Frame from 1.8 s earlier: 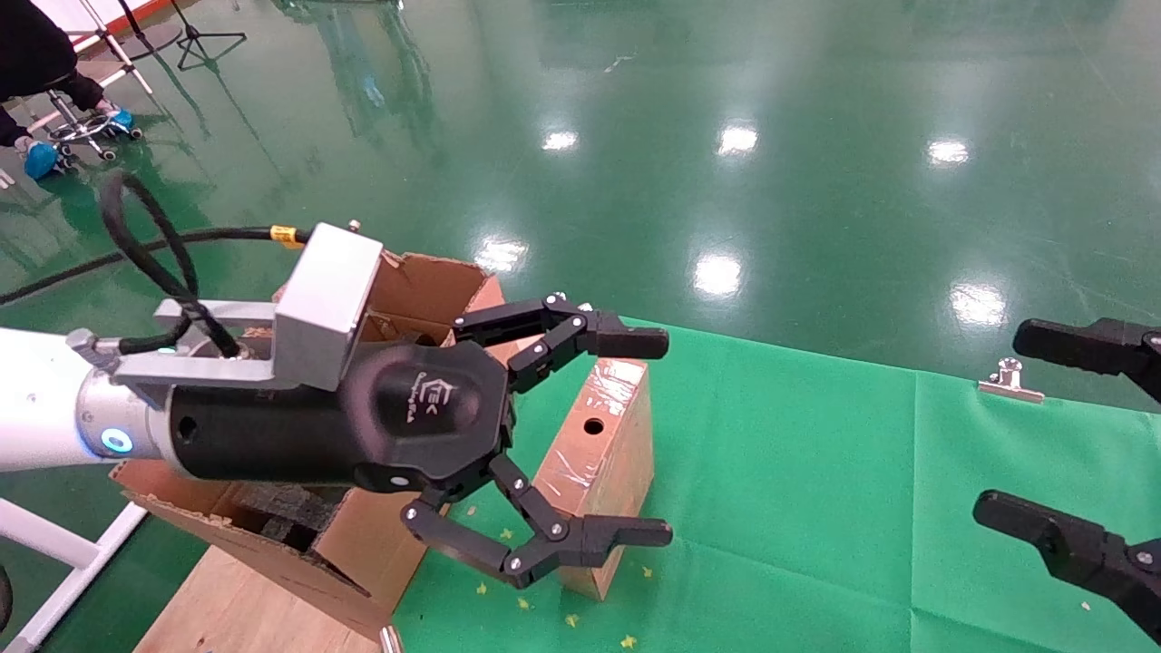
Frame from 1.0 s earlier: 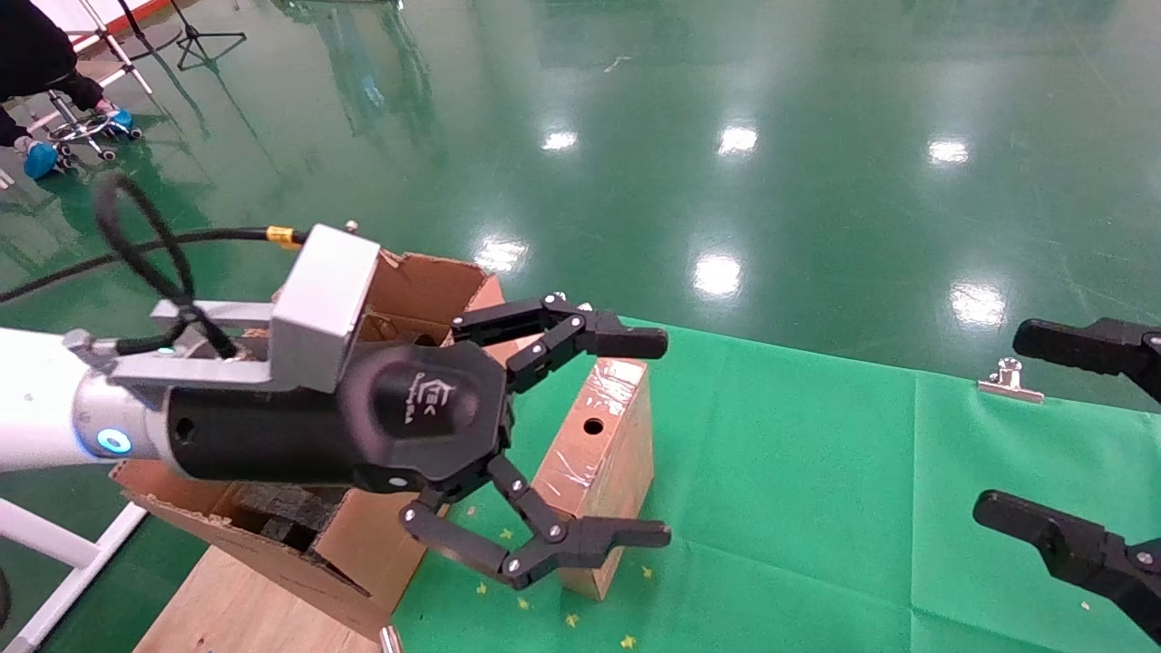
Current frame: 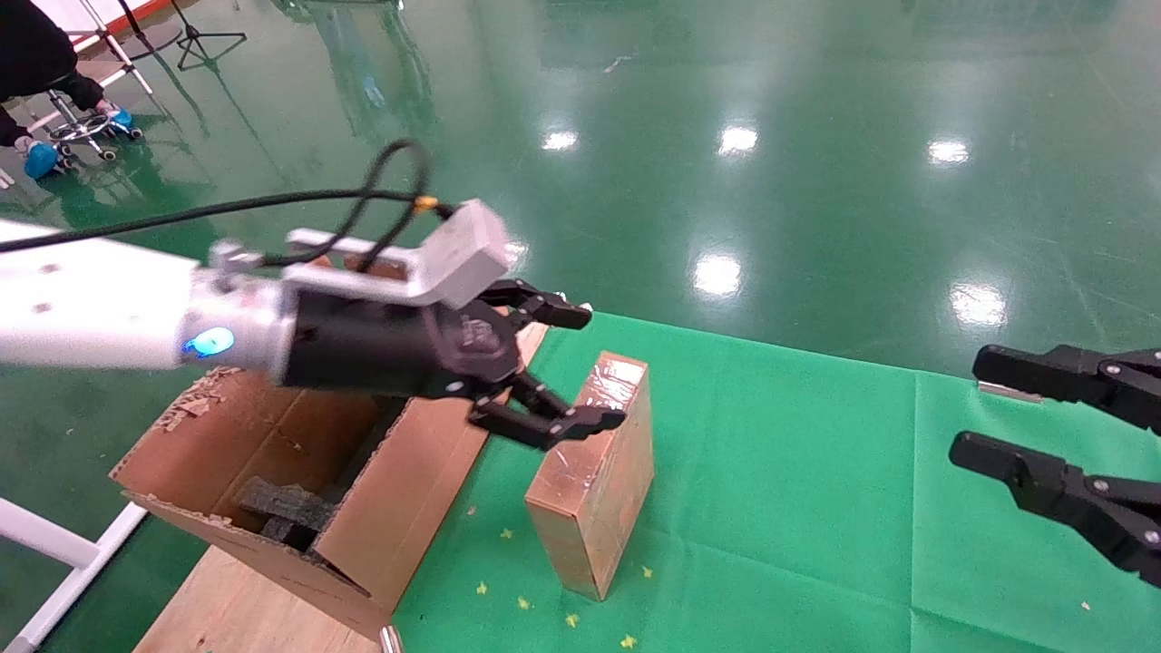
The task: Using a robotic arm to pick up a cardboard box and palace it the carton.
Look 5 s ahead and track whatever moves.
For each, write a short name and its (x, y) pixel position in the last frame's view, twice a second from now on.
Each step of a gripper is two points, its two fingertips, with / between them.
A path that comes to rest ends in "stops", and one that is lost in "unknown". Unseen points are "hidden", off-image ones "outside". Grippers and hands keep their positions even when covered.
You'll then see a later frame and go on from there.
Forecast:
small taped cardboard box: (595, 475) (595, 475) (595, 475) (595, 475) (595, 475) (592, 474) (583, 459) (477, 241) (312, 294) (270, 368) (280, 410)
robot's left gripper: (619, 420)/(596, 339) (637, 406)/(594, 349) (640, 430)/(594, 376) (637, 447)/(593, 393) (638, 448)/(594, 394) (637, 444)/(598, 397) (626, 412)/(601, 383) (511, 200)/(495, 186) (331, 242)/(315, 230) (284, 312)/(269, 302) (293, 360)/(280, 351)
robot's right gripper: outside (1155, 465)/outside (1155, 453)/(1158, 445) (1156, 453)/(1158, 445) (1155, 457)/(1159, 441) (1157, 482)/outside outside outside stops

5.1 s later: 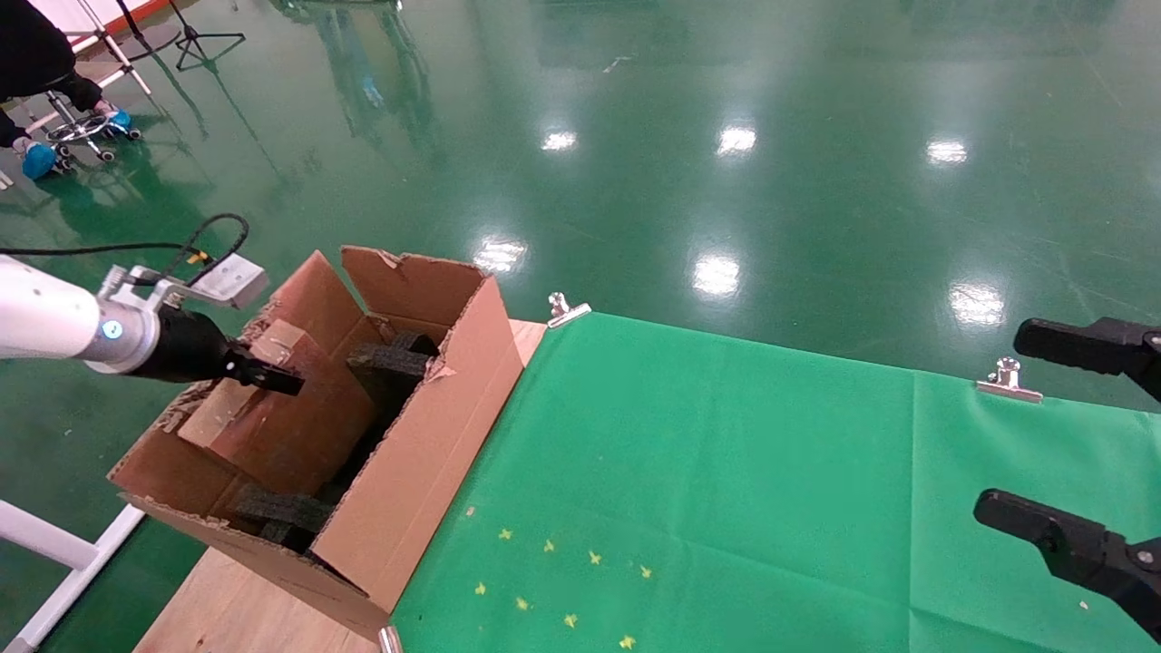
small taped cardboard box: (283, 417) (311, 442) (339, 467) (356, 483) (356, 483) (356, 483) (356, 483) (356, 483) (356, 483) hidden hidden
robot's left gripper: (295, 368)/(283, 359) (300, 384)/(288, 375) (303, 387)/(282, 374) (339, 339)/(304, 315) (363, 288)/(322, 252) (421, 286)/(384, 244) (501, 297)/(470, 244) (578, 339)/(555, 264) (643, 442)/(634, 319) (664, 543)/(668, 372) (662, 525)/(663, 363)

